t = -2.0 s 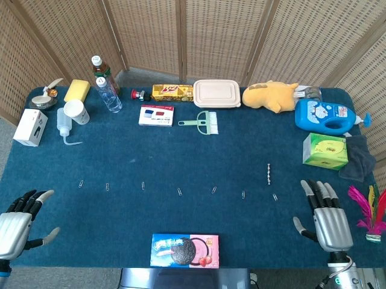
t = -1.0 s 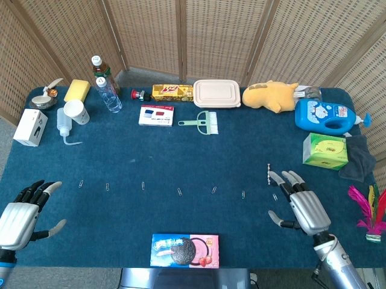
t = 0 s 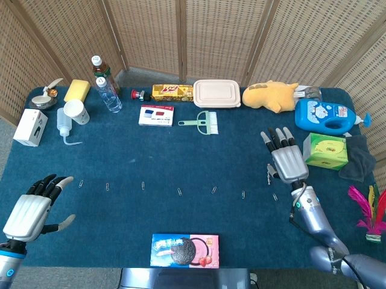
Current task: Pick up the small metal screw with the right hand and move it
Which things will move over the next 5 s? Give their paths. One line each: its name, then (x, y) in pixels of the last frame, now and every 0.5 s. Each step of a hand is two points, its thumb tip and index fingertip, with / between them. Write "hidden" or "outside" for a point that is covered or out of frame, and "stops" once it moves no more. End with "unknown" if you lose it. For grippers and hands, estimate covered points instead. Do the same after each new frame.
small beaded metal screw: (269, 174) (269, 174) hidden hidden hidden (269, 172) (271, 169) (272, 167) stops
left robot hand: (74, 216)/(72, 178) (75, 217)/(73, 179) (74, 218)/(72, 180) (73, 218)/(71, 181) (73, 219)/(71, 181) (72, 218)/(70, 181) (71, 218)/(69, 181) (70, 218)/(66, 181) (69, 219)/(66, 181) stops
right robot hand: (268, 165)/(262, 133) (266, 163)/(257, 131) (262, 174)/(251, 143) (264, 180)/(252, 150) (267, 181)/(255, 151) (271, 179)/(260, 149) (275, 174)/(265, 144) (279, 170)/(269, 138) (275, 169)/(265, 137) (276, 169)/(266, 138) (278, 170)/(270, 139)

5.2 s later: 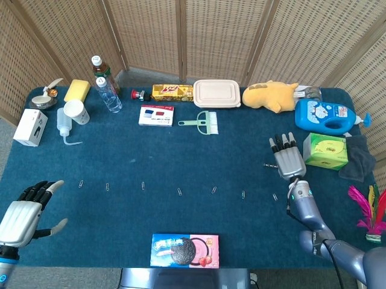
left robot hand: (66, 220)/(63, 182) (68, 219)/(64, 181) (70, 219)/(66, 181) (71, 218)/(68, 180) (73, 218)/(71, 180) (71, 212)/(68, 174) (72, 211)/(69, 172) (72, 212)/(69, 173) (71, 212)/(68, 173) (69, 212)/(66, 173) (68, 213)/(65, 173)
right robot hand: (279, 170)/(271, 139) (272, 170)/(264, 138) (265, 171)/(258, 139) (267, 170)/(265, 146) (269, 173)/(269, 164) (268, 170)/(270, 165) (273, 170)/(275, 165) (275, 169)/(277, 164) stops

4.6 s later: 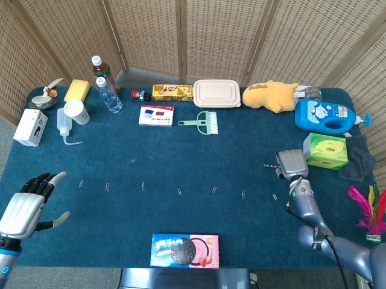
small beaded metal screw: (274, 166) (274, 166) (274, 166) (274, 166) (272, 165) (269, 164) (261, 169) (257, 177) (249, 184) (224, 185) (203, 187)
left robot hand: (69, 213)/(65, 173) (68, 213)/(64, 173) (68, 213)/(64, 173) (67, 213)/(63, 173) (67, 213)/(63, 173) (67, 213)/(62, 173) (68, 214)/(63, 174) (69, 215)/(64, 175) (69, 216)/(64, 175) (66, 217)/(61, 176) (64, 218)/(58, 177)
right robot hand: (277, 169)/(279, 164) (278, 169)/(279, 164) (279, 169)/(280, 164) (280, 169)/(280, 164) (279, 168)/(279, 163) (277, 167)/(277, 162) (269, 171)/(269, 166) (265, 178)/(264, 173) (255, 185)/(254, 181) (230, 186)/(228, 181) (208, 187)/(206, 182)

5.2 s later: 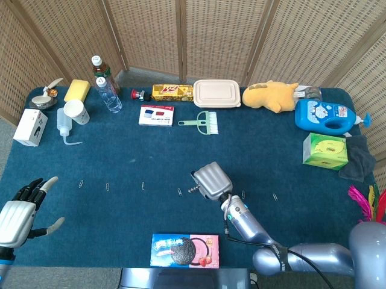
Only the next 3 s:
small beaded metal screw: (195, 188) (187, 190) (187, 187) (220, 166) (243, 155) (247, 156) (255, 155)
metal paper clip: (180, 192) (180, 192) (180, 188) (212, 166) (236, 156) (243, 159) (249, 159)
right robot hand: (200, 188)/(198, 184) (192, 190)/(190, 185) (192, 187)/(190, 182) (224, 167)/(222, 162) (247, 156)/(246, 148) (252, 152)/(249, 130) (264, 148)/(261, 116)

